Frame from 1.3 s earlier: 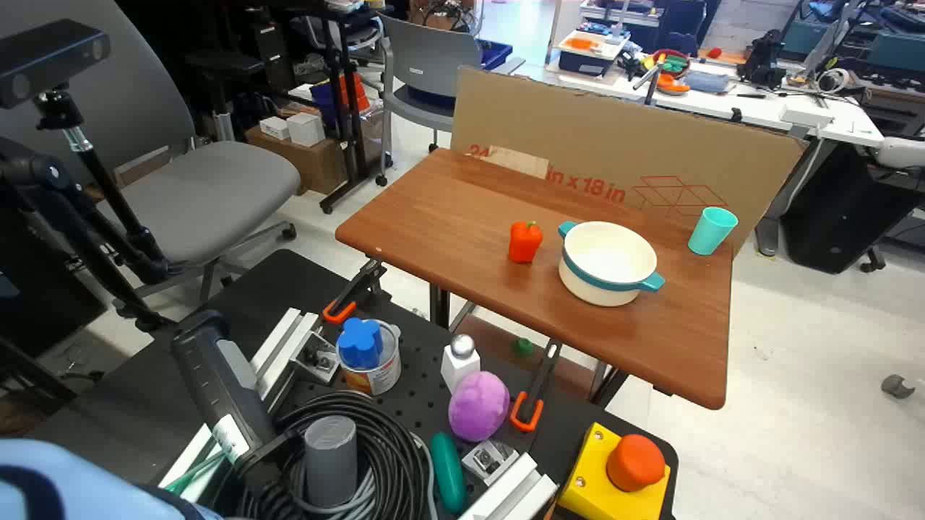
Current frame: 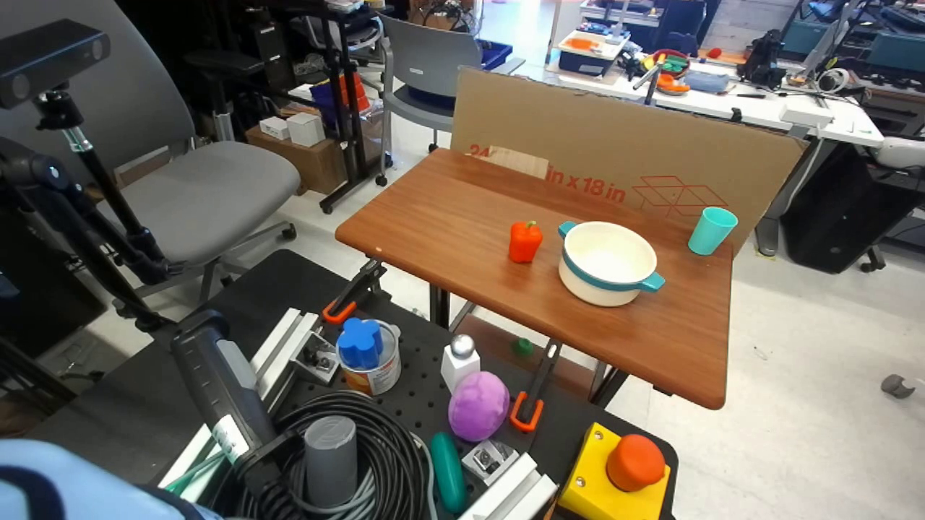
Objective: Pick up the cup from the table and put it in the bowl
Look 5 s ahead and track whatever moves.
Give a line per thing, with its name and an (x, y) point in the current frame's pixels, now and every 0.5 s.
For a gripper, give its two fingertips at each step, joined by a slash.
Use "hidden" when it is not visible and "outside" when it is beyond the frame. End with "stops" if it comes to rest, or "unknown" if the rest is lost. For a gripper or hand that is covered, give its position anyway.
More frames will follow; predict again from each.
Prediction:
teal plastic cup: (711, 231) (711, 231) (711, 231) (711, 231) (711, 231) (711, 231) (711, 231) (711, 231) (712, 232) (713, 234) (702, 195)
gripper: outside outside outside (846, 94)/(767, 68) (839, 150)/(776, 115) (835, 205)/(774, 169) (799, 229)/(744, 194) (785, 248)/(731, 214) (771, 258)/(724, 230) (730, 241)/(715, 232) (716, 193)/(715, 192)

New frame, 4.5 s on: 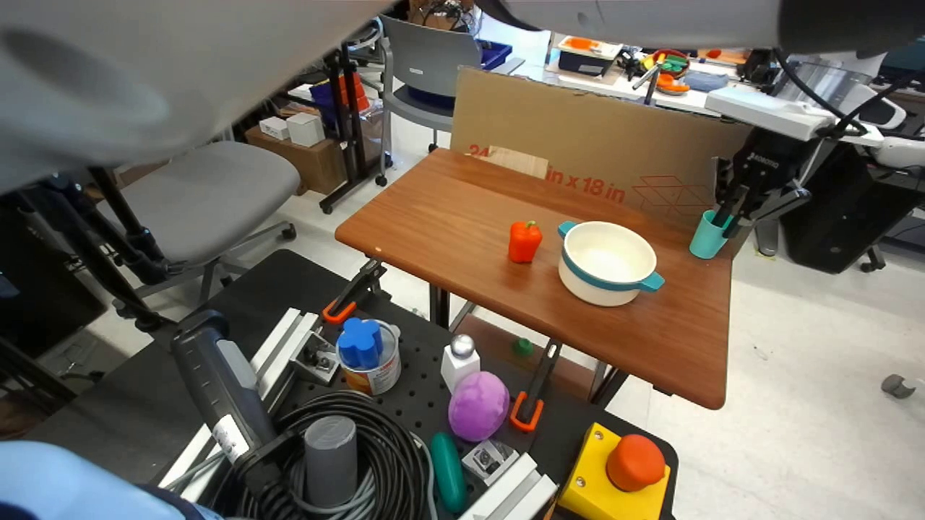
teal plastic cup: (713, 234) (701, 193) (684, 158) (675, 221) (651, 277) (616, 255) (618, 210) (625, 206) (625, 230) (624, 248) (622, 259)
gripper: (728, 238)/(714, 230) (716, 188)/(715, 187) (707, 143)/(706, 143) (712, 205)/(710, 205) (683, 277)/(681, 276) (637, 241)/(635, 241) (642, 192)/(640, 192) (656, 182)/(654, 182) (648, 215)/(646, 215) (640, 243)/(638, 243) (657, 247)/(625, 241)

